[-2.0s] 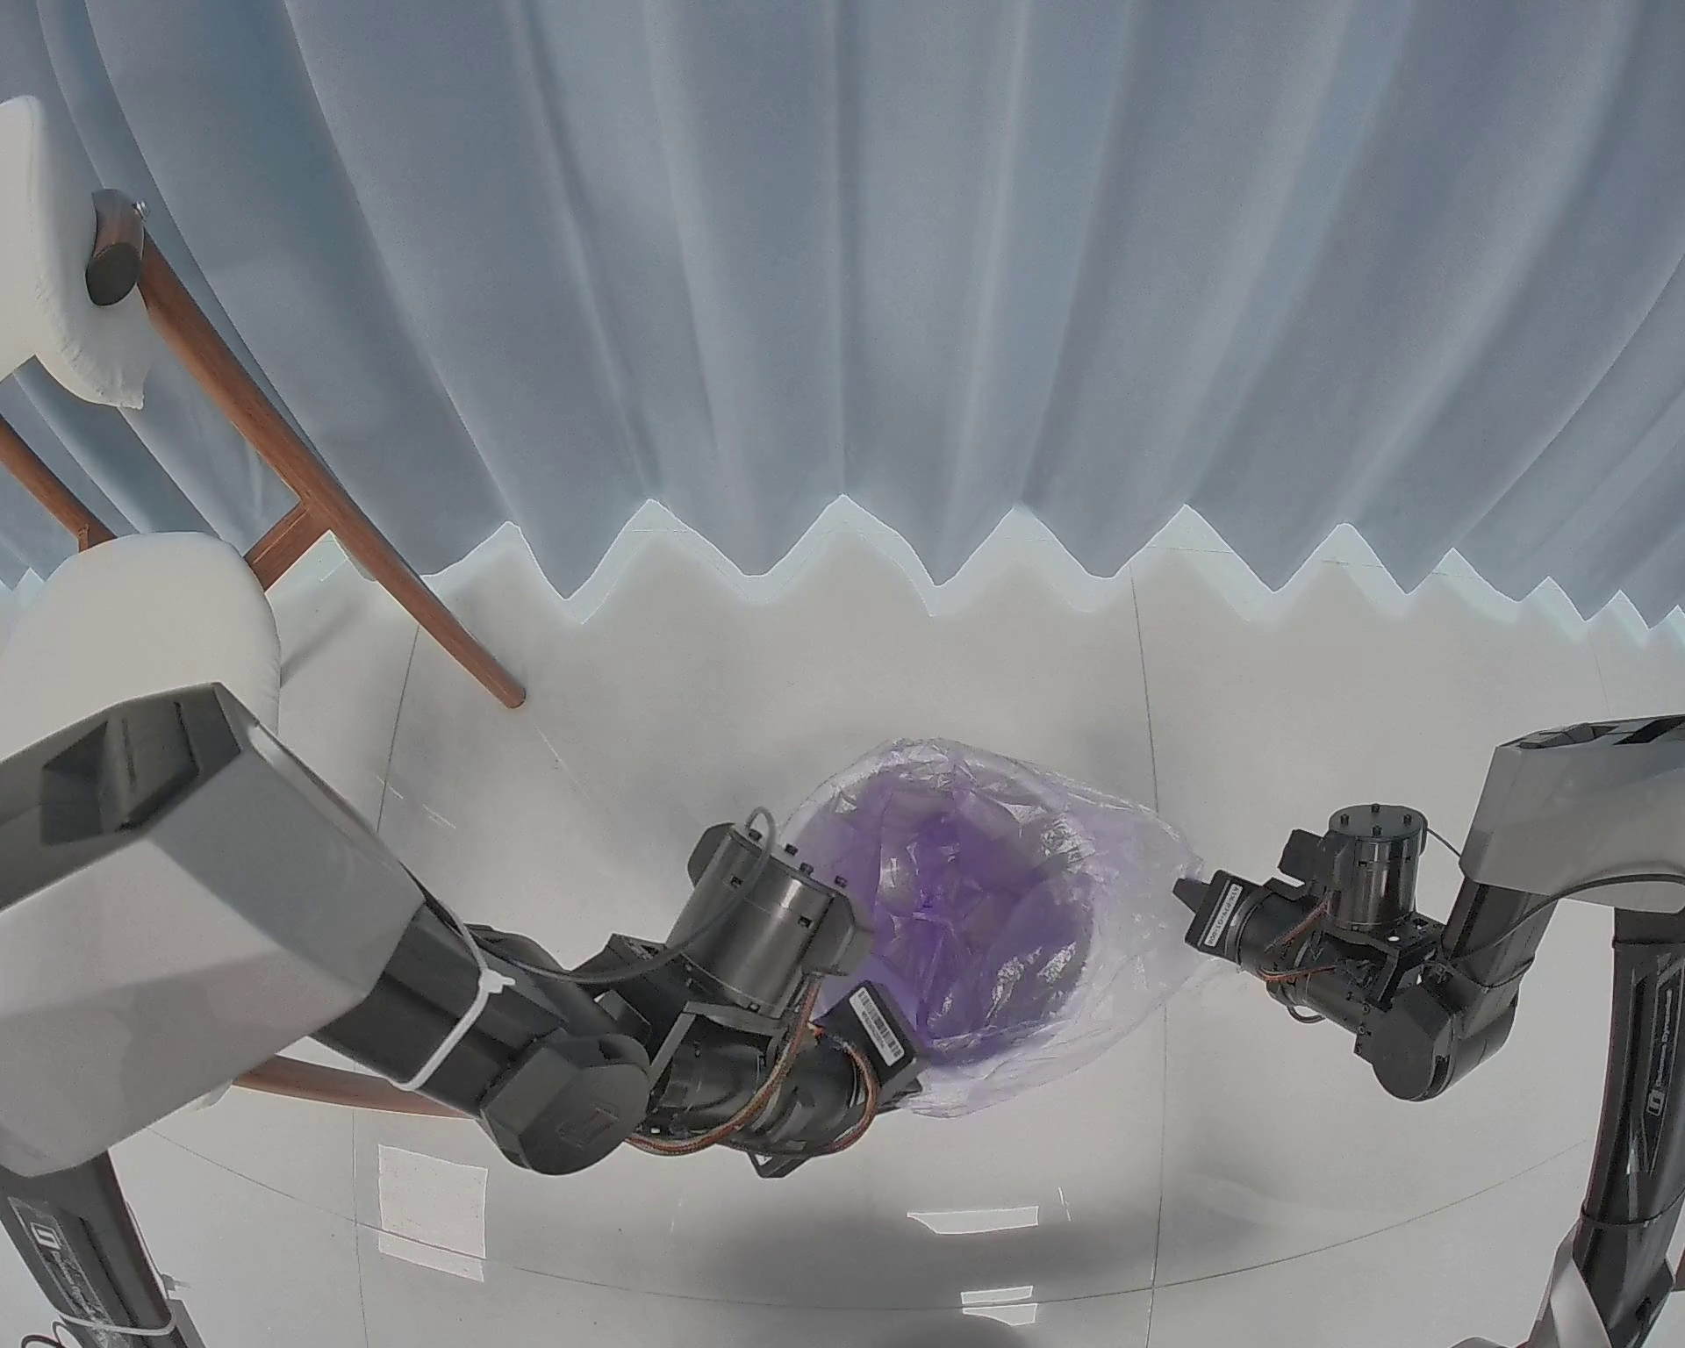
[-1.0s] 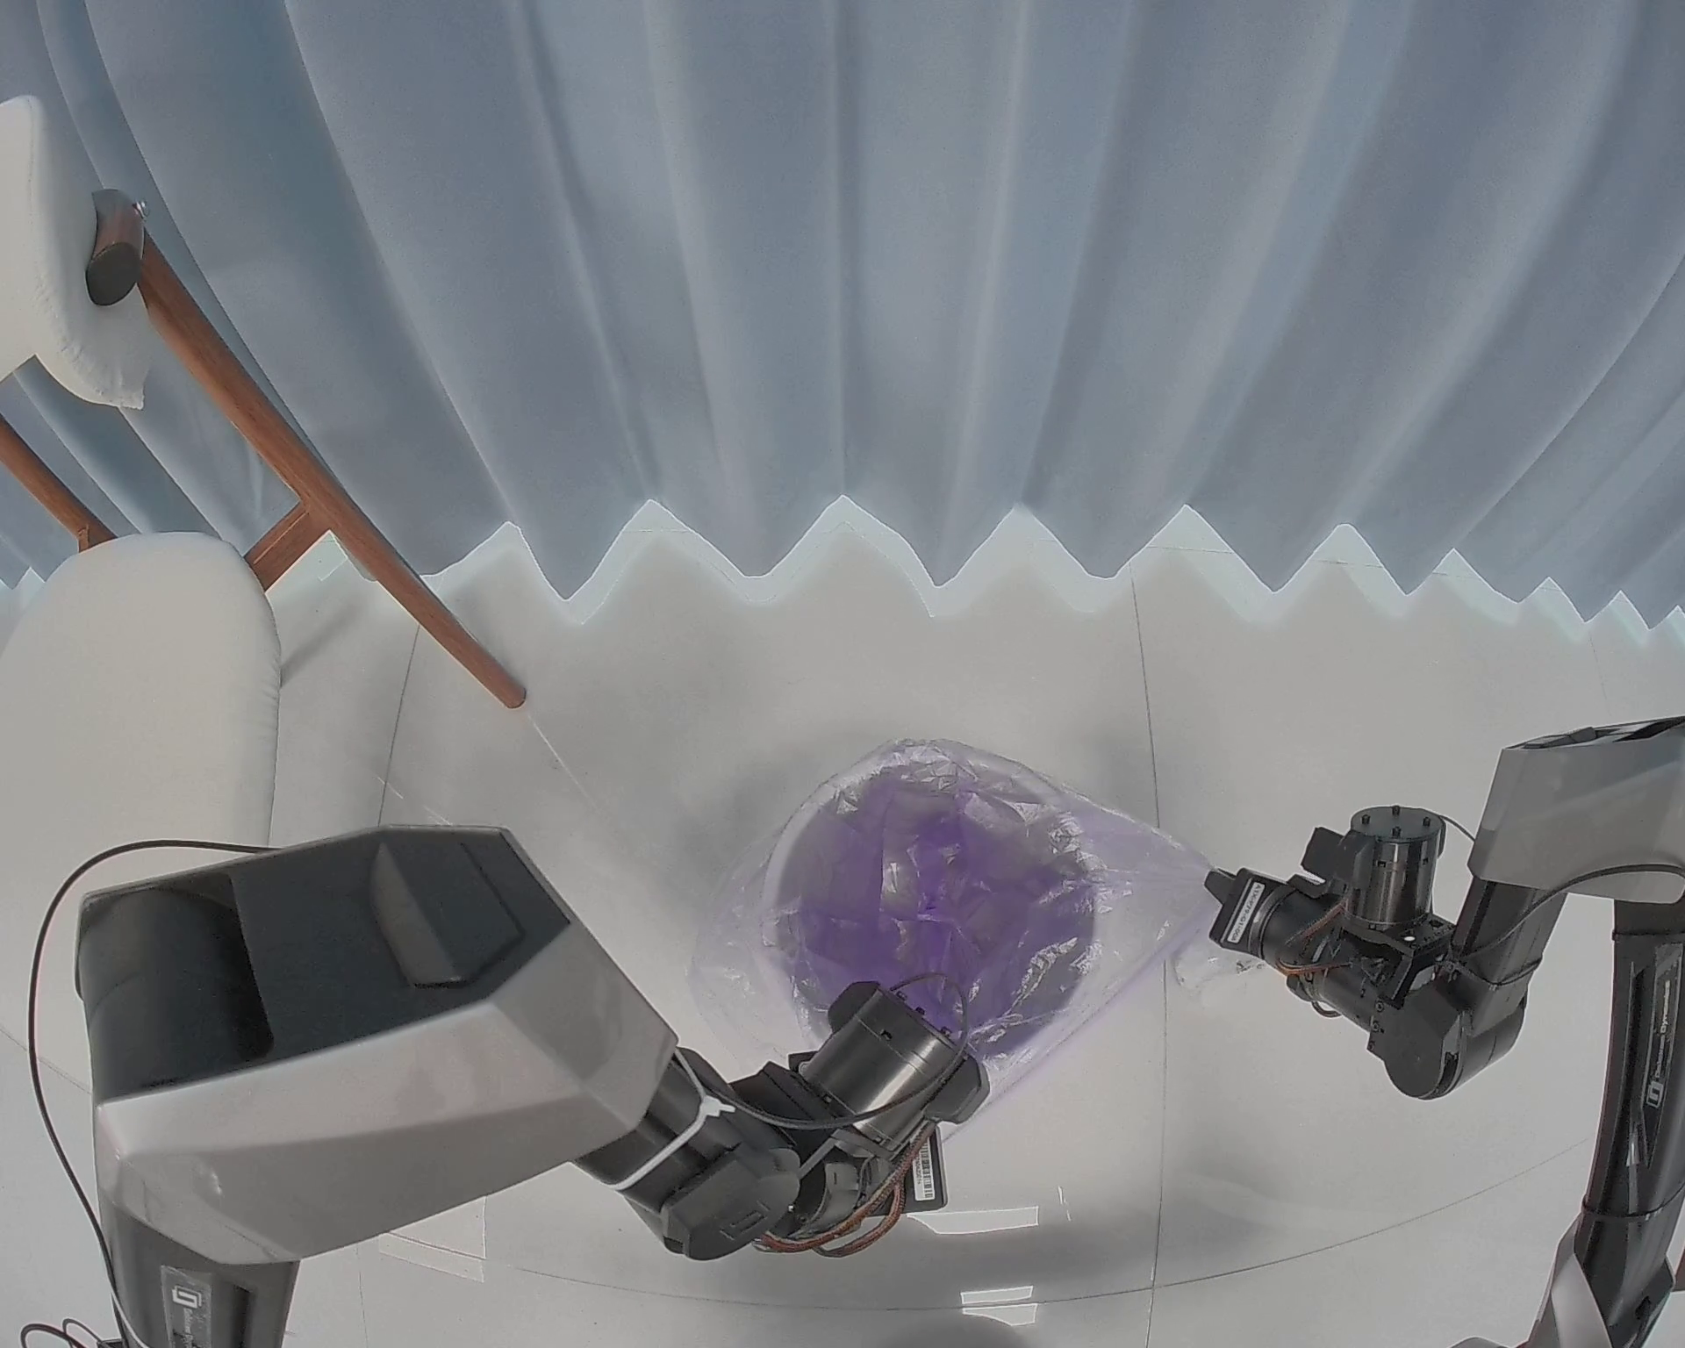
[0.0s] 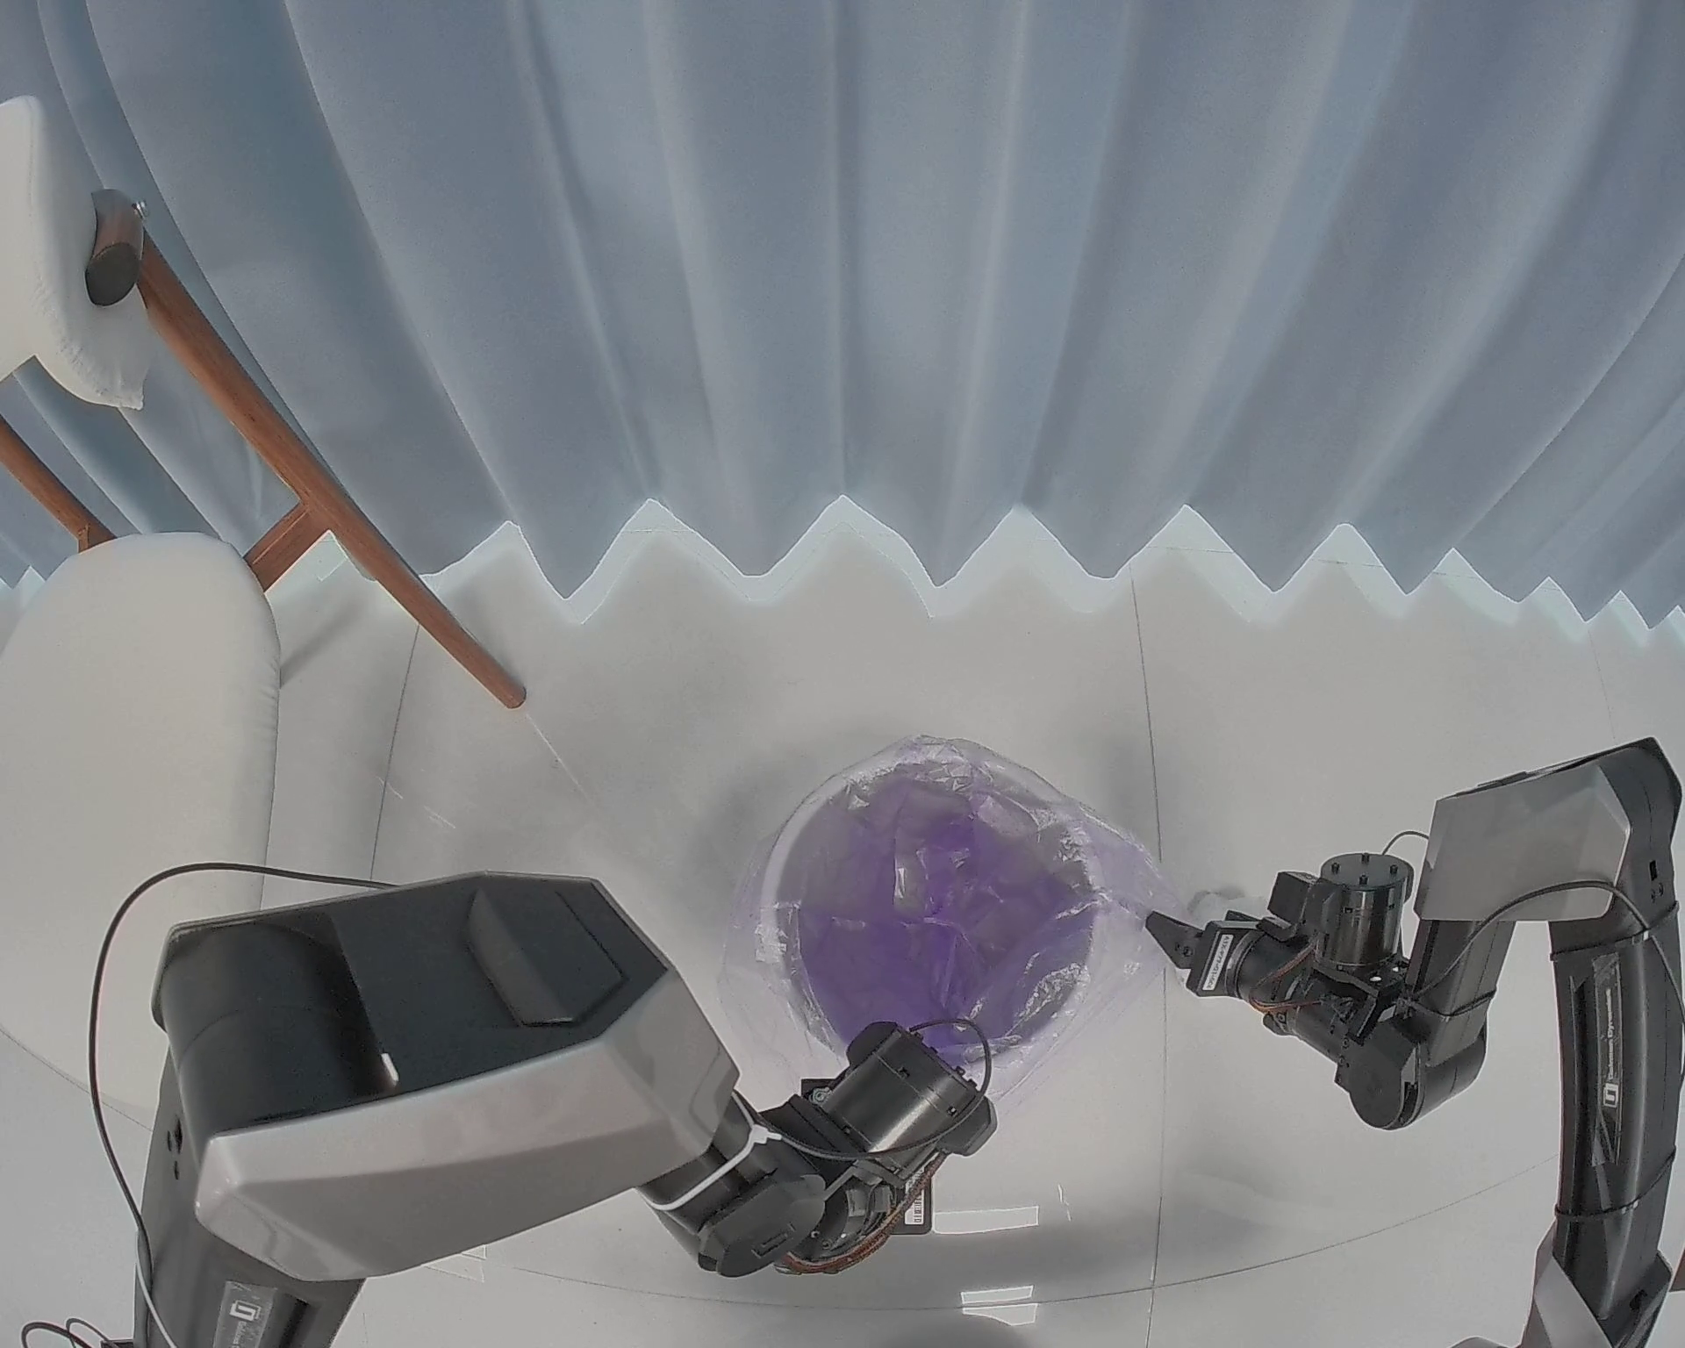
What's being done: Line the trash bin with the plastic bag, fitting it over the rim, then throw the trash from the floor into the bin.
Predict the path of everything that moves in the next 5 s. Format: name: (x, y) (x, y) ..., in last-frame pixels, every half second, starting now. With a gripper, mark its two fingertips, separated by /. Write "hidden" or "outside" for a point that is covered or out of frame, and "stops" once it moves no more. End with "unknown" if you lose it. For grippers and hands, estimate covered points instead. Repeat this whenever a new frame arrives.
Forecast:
robot's left gripper: (830, 1184)/(896, 1184) (710, 1208)/(868, 1214) (540, 1113)/(657, 1050) (533, 1040)/(623, 959) (610, 1013)/(703, 943) (658, 1009)/(756, 946) (649, 994)/(734, 936) (687, 926)/(692, 923) (684, 915)/(688, 912) (642, 951)/(737, 894) (534, 929)/(647, 852)
robot's right gripper: (1155, 922)/(1230, 925) (1186, 944)/(1272, 952) (1224, 943)/(1309, 960) (1254, 916)/(1338, 942) (1254, 907)/(1339, 936) (1253, 905)/(1338, 935) (1256, 911)/(1341, 941) (1252, 915)/(1338, 944) (1253, 922)/(1339, 951) (1253, 932)/(1338, 964) (1202, 903)/(1280, 938)

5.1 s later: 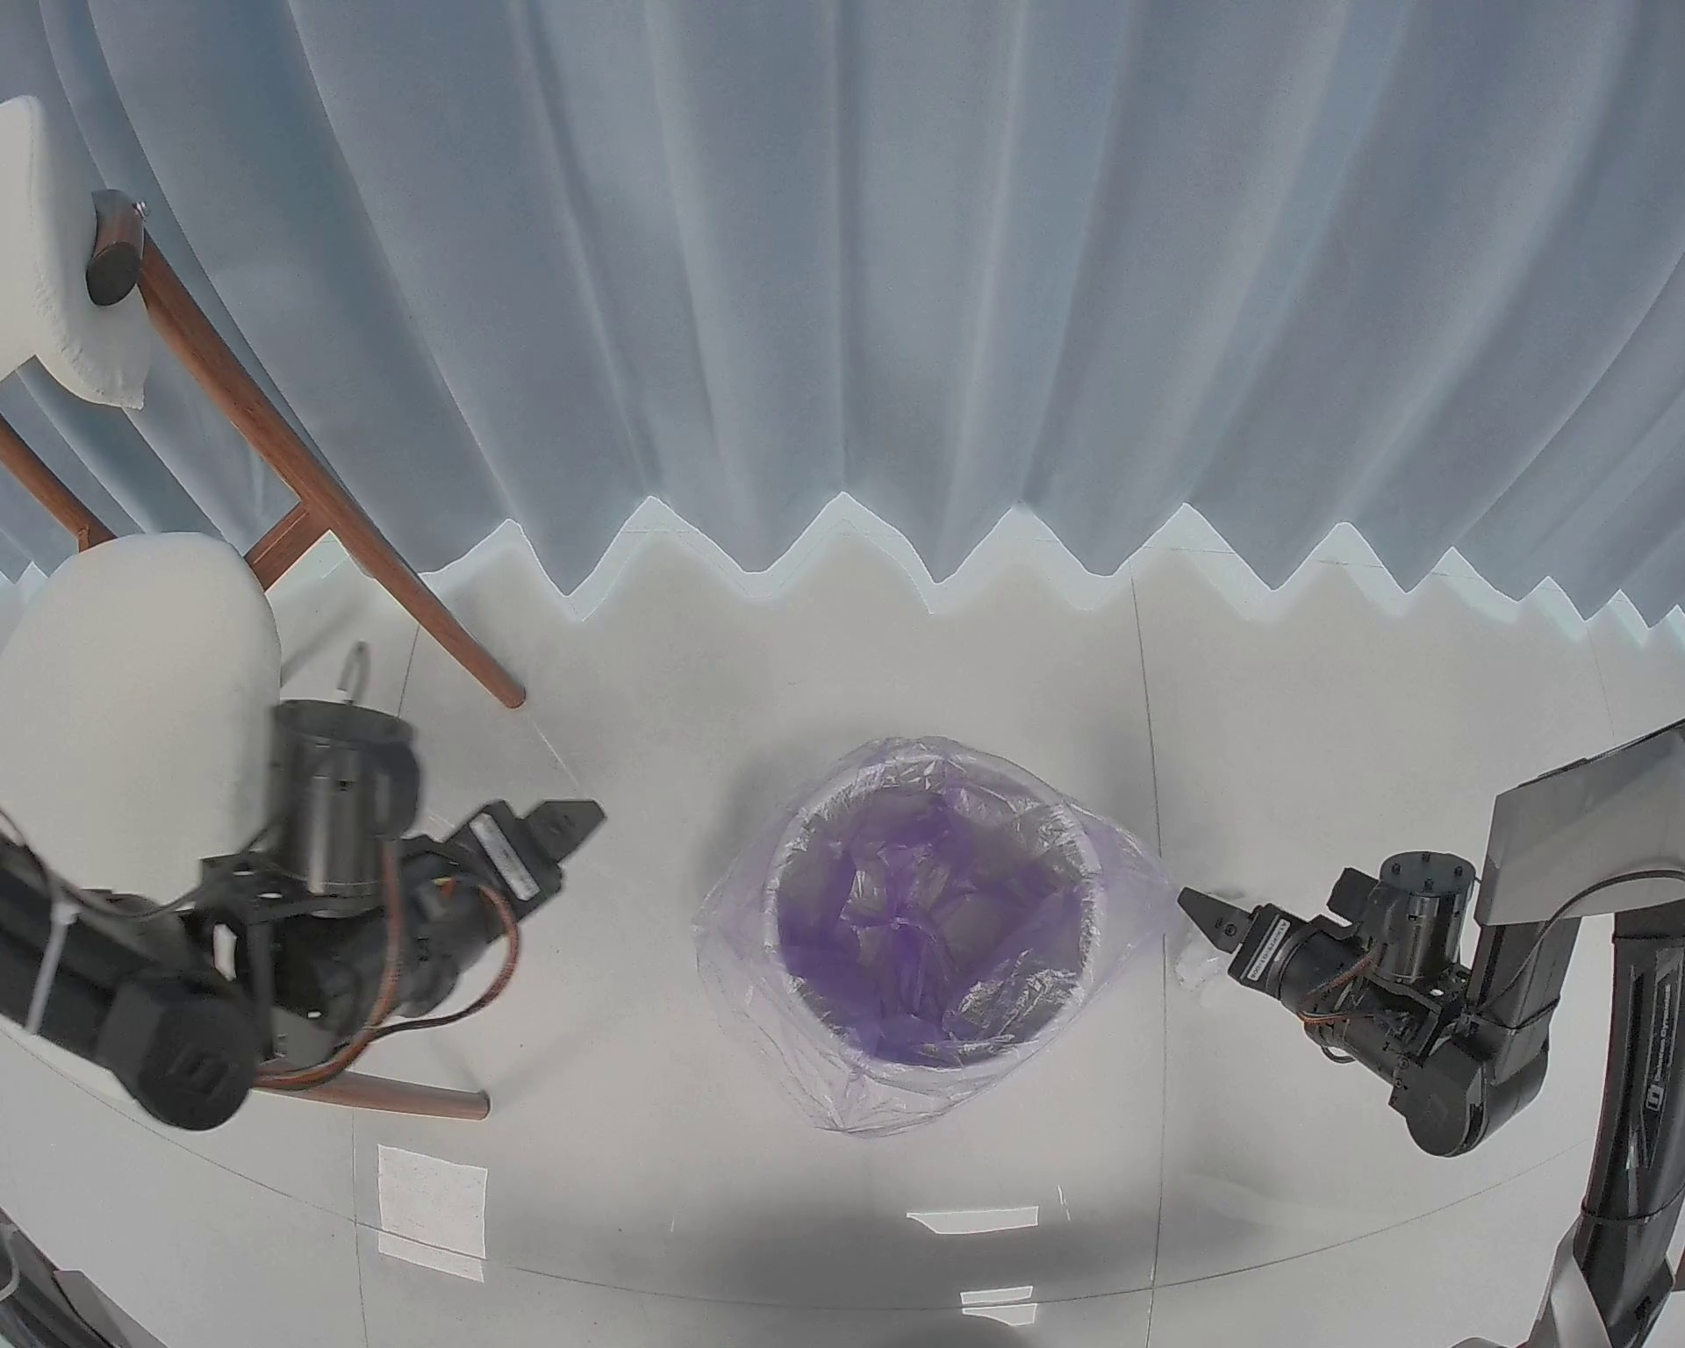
purple plastic bag: (929, 927) (922, 929) (926, 929) (927, 929) (927, 929) (927, 929) (927, 929) (927, 929) (925, 932) (917, 952) (925, 977)
round trash bin: (935, 911) (935, 911) (935, 911) (935, 911) (935, 911) (935, 911) (935, 911) (935, 911) (930, 913) (909, 934) (911, 966)
robot's left gripper: (488, 905)/(596, 816) (229, 874)/(281, 751) (186, 877)/(233, 753) (192, 899)/(254, 791) (197, 889)/(273, 795) (207, 889)/(290, 804) (351, 924)/(457, 868) (412, 941)/(527, 896) (412, 946)/(527, 903) (408, 958)/(523, 918) (409, 963)/(524, 924)
robot's right gripper: (1188, 902)/(1266, 936) (1137, 892)/(1203, 917) (1145, 909)/(1150, 910) (1123, 903)/(1139, 903) (1145, 898)/(1229, 922) (1144, 984)/(1236, 1030) (1022, 1032)/(1130, 1071) (956, 1039)/(1070, 1079) (934, 1024)/(1049, 1064) (1019, 1018)/(1036, 1022) (1046, 923)/(1063, 917)

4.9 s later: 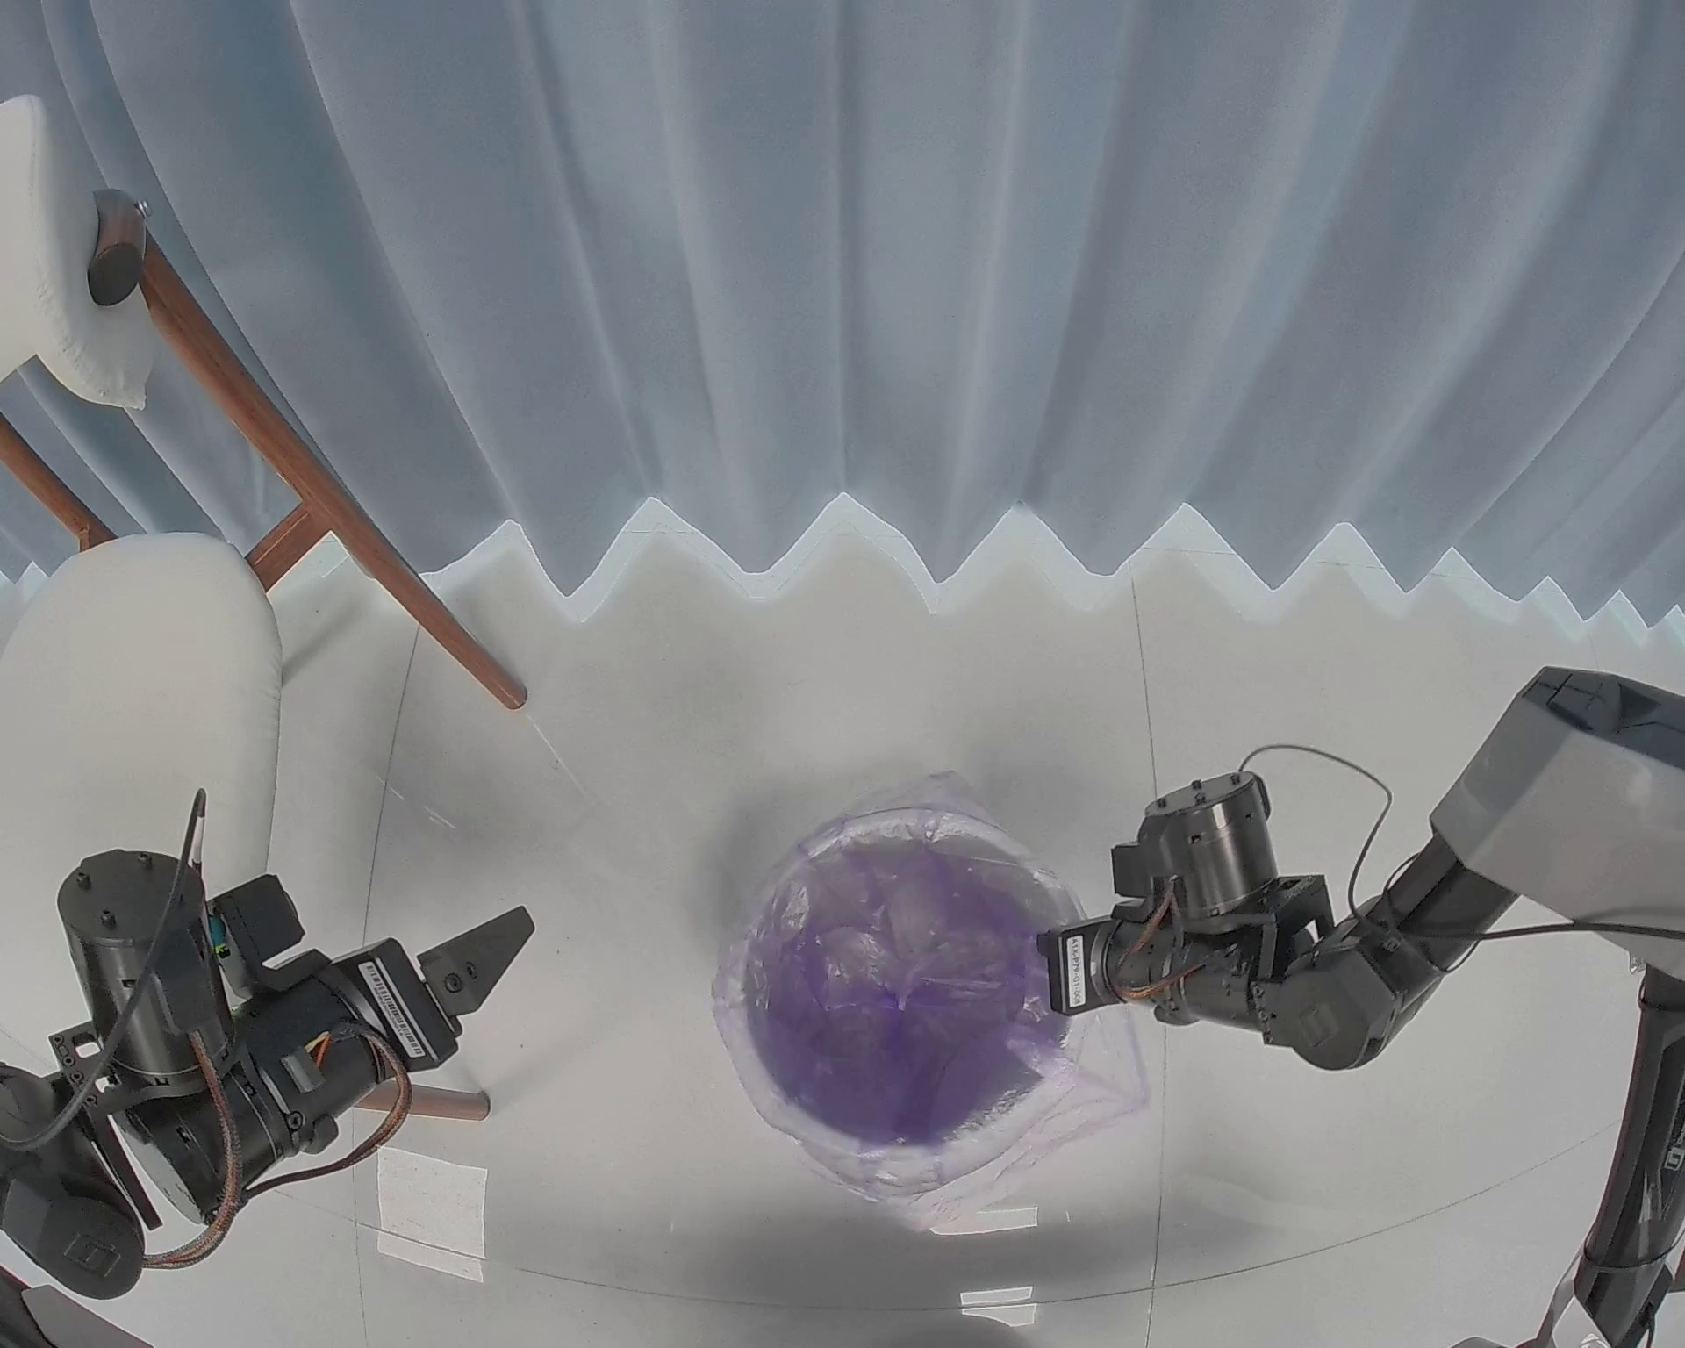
purple plastic bag: (919, 998) (948, 895) (977, 885) stops
round trash bin: (903, 985) (943, 893) (974, 874) stops
robot's left gripper: (408, 960)/(524, 920) (408, 1017)/(524, 988) (416, 1019)/(533, 991) (490, 1008)/(602, 976) (602, 982)/(705, 975) (659, 951)/(757, 947) (696, 899)/(793, 891) (716, 905)/(812, 897) (698, 941)/(794, 925) (689, 929)/(787, 905) (603, 891)/(716, 864)
robot's right gripper: (1048, 943)/(1066, 939) (1059, 826)/(1075, 821) (1030, 808)/(1127, 792) (1143, 679)/(1237, 684) (1261, 569)/(1351, 601) (1284, 540)/(1375, 578) (1296, 564)/(1387, 600) (1312, 570)/(1402, 606) (1325, 602)/(1416, 637) (1344, 632)/(1433, 666) (1372, 705)/(1459, 734)

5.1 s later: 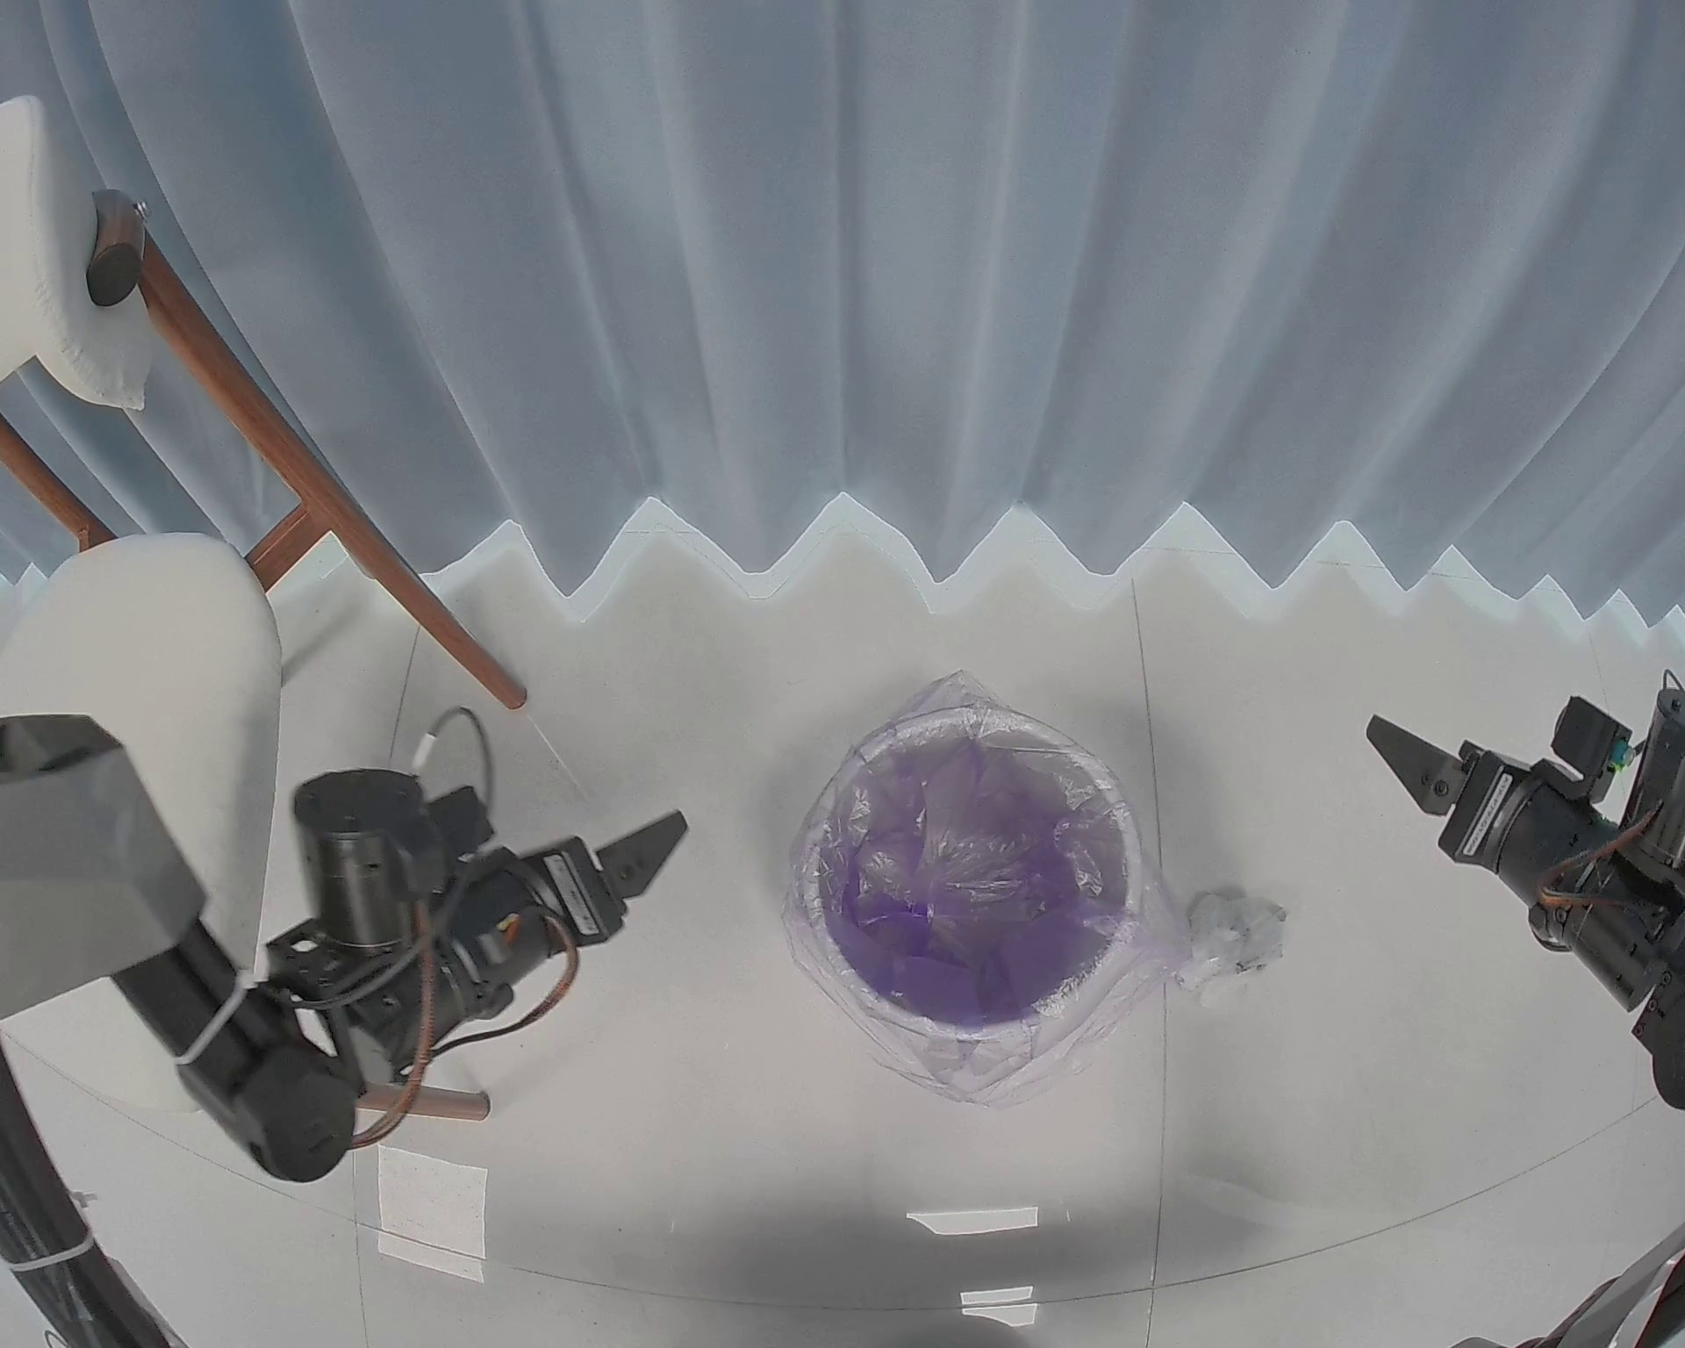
purple plastic bag: (977, 885) (977, 885) (969, 881) (947, 877) (904, 871) (862, 866) (845, 864) stops
round trash bin: (974, 874) (974, 874) (966, 871) (943, 865) (897, 856) (850, 846) (832, 842) stops
crumpled white paper: (1227, 943) (1227, 943) (1222, 939) (1207, 936) (1176, 933) (1145, 931) (1132, 929) (1134, 929) (1143, 928) (1160, 896) (1155, 759)
robot's left gripper: (565, 856)/(676, 821) (342, 778)/(404, 692) (336, 758)/(386, 670) (345, 767)/(393, 693) (331, 794)/(382, 722) (331, 807)/(384, 737) (330, 838)/(384, 775) (327, 842)/(381, 778) (306, 839)/(359, 772) (278, 831)/(328, 759) (268, 850)/(327, 795)
robot's right gripper: (1379, 733)/(1466, 760) (1425, 979)/(1515, 988) (1391, 941)/(1484, 951) (1251, 879)/(1344, 873) (1160, 902)/(1249, 877) (1106, 913)/(1194, 886) (1114, 901)/(1202, 877) (1132, 914)/(1220, 890) (1147, 913)/(1201, 898) (1182, 873)/(1190, 872) (1234, 702)/(1242, 705)

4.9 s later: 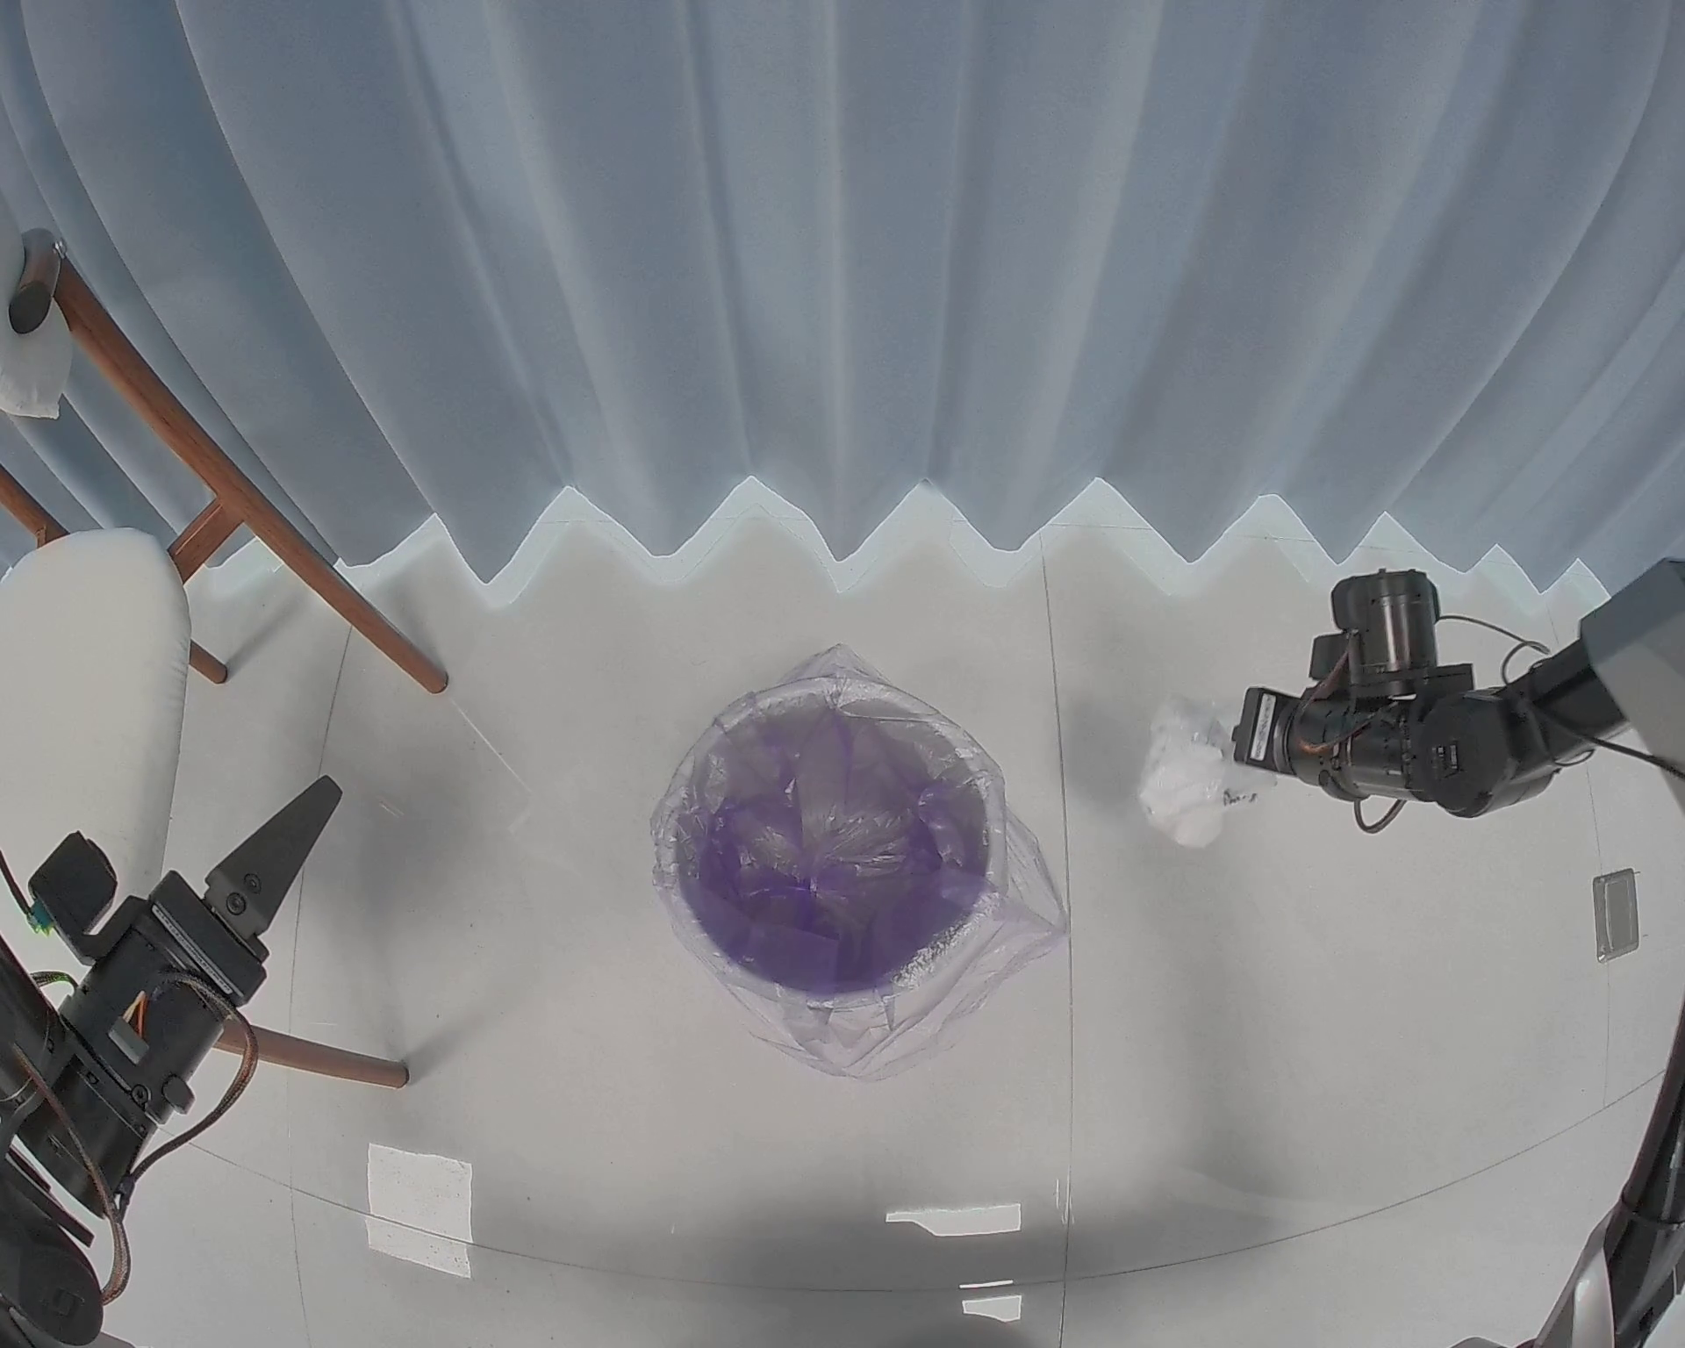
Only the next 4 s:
crumpled white paper: (1198, 774) (982, 700) (879, 782) (859, 823) (854, 841) (869, 864) stops
robot's left gripper: (272, 849)/(327, 791) (252, 842)/(316, 791) (251, 843)/(317, 792) (255, 852)/(322, 802) (260, 856)/(329, 806) (230, 834)/(299, 788) (112, 829)/(189, 807) (86, 1000)/(186, 1036) (90, 1125)/(220, 1200)
robot's right gripper: (1241, 736)/(1249, 738) (1045, 681)/(1054, 681) (933, 771)/(943, 768) (901, 818)/(910, 815) (849, 823)/(939, 794) (939, 667)/(1054, 654) (1374, 551)/(1459, 568) (1607, 799)/(1674, 778) (1570, 1129)/(1660, 1071)

